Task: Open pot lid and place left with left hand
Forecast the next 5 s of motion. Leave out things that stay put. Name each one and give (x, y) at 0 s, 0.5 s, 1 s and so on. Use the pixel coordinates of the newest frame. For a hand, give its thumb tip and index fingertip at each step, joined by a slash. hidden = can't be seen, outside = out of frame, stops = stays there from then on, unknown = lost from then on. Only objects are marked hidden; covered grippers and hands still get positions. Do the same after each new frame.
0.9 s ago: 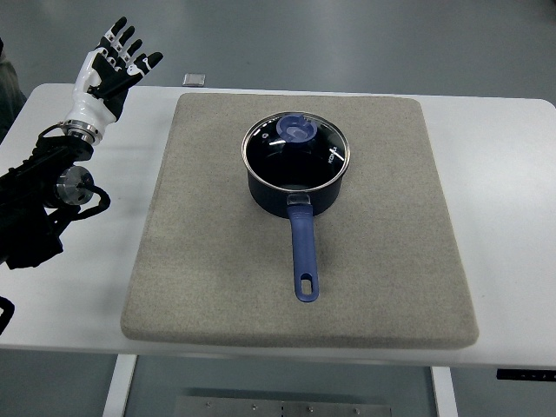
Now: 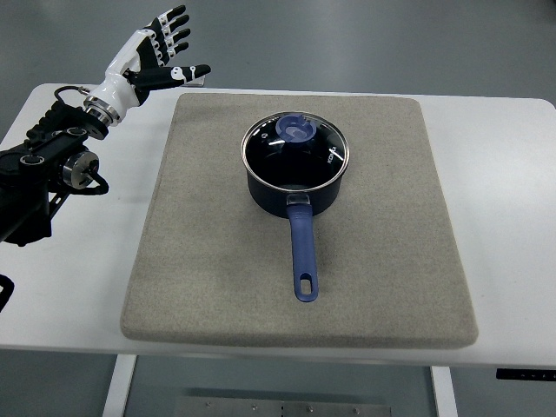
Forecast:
glass lid with blue knob: (295, 151) (296, 151) (297, 151) (299, 151) (298, 151) (297, 152) (296, 152) (297, 138) (268, 111) (197, 121) (187, 139)
white and black robot hand: (208, 69)/(188, 45) (239, 96)/(252, 47) (265, 124)/(309, 60) (271, 154)/(338, 112) (274, 151)/(332, 116) (277, 149)/(326, 121) (281, 147)/(320, 125) (280, 134)/(317, 117) (256, 108)/(288, 91) (188, 118)/(215, 103) (179, 137)/(204, 121)

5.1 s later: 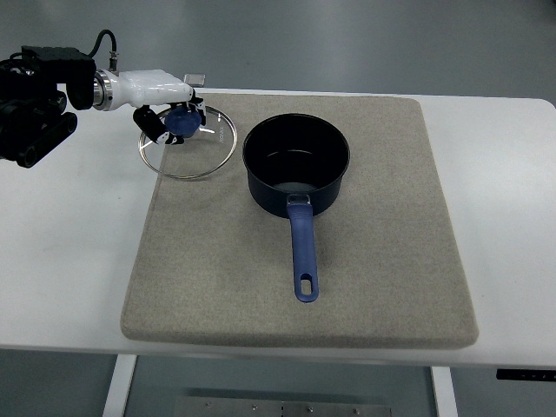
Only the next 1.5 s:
glass lid with blue knob: (188, 142) (197, 157) stops
white and black robot hand: (180, 141)/(204, 123) (202, 141)/(240, 76) (214, 106)/(213, 32) (213, 79)/(185, 8)

